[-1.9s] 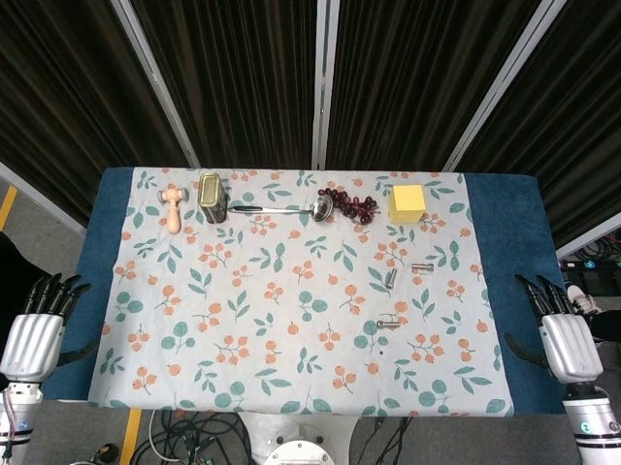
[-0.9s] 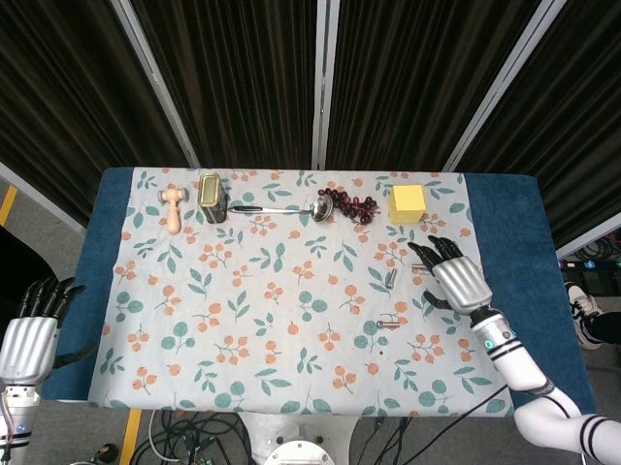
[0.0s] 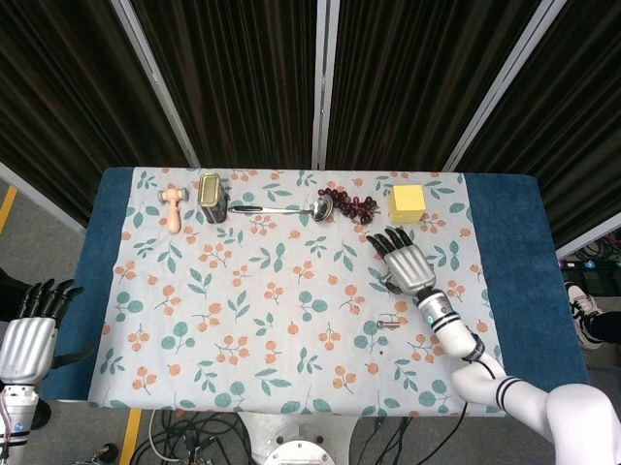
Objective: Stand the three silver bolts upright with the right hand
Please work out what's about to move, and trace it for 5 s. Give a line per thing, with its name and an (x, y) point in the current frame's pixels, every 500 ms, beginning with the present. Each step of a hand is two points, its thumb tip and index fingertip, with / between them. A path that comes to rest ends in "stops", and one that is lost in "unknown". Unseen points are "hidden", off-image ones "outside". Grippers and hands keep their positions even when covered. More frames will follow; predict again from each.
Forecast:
silver bolt: (388, 275) (380, 267) (380, 267) (380, 267) (380, 267) (382, 264) hidden hidden hidden hidden (382, 259)
right robot hand: (385, 281)/(366, 236) (374, 268)/(357, 230) (384, 269)/(375, 248) (390, 269)/(385, 260) (389, 267)/(384, 260) (388, 263)/(383, 256) (385, 262)/(377, 252) (382, 263)/(373, 251) (382, 264)/(371, 252) (389, 267)/(378, 249) (424, 272)/(418, 251)

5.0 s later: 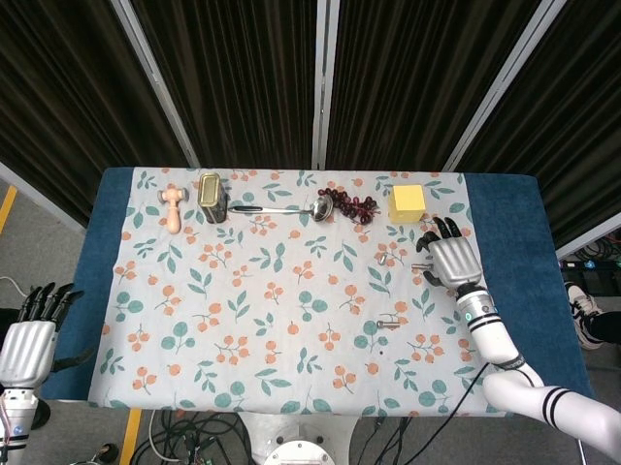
right robot hand: (424, 272)/(418, 251) (423, 271)/(419, 260) (418, 269)/(414, 262) (418, 268)/(415, 264) (419, 267)/(416, 263) (419, 266)/(417, 260) (419, 265)/(417, 260) (420, 265)/(418, 259) (422, 264)/(418, 254) (424, 260)/(418, 239) (408, 307)/(400, 291)

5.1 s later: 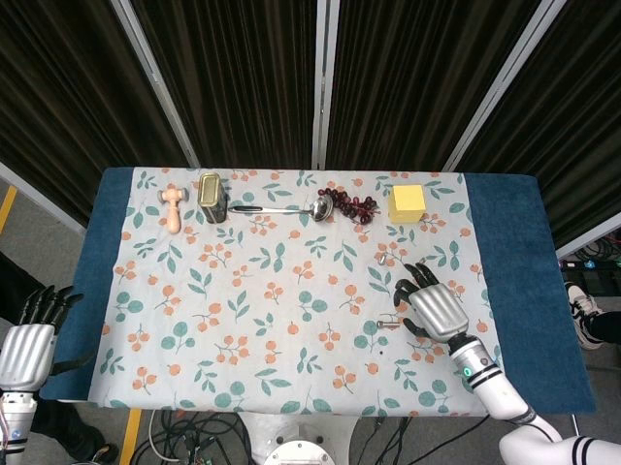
silver bolt: (388, 325) (388, 325) (388, 325) (387, 325) (386, 324) (386, 324) hidden hidden hidden hidden (386, 304)
right robot hand: (404, 319)/(396, 305) (398, 325)/(393, 315) (397, 327)/(394, 320) (396, 327)/(393, 320) (395, 324)/(391, 319) (393, 317)/(387, 310) (388, 309)/(378, 300) (385, 309)/(373, 301) (386, 310)/(374, 302) (388, 310)/(373, 298) (391, 306)/(372, 283)

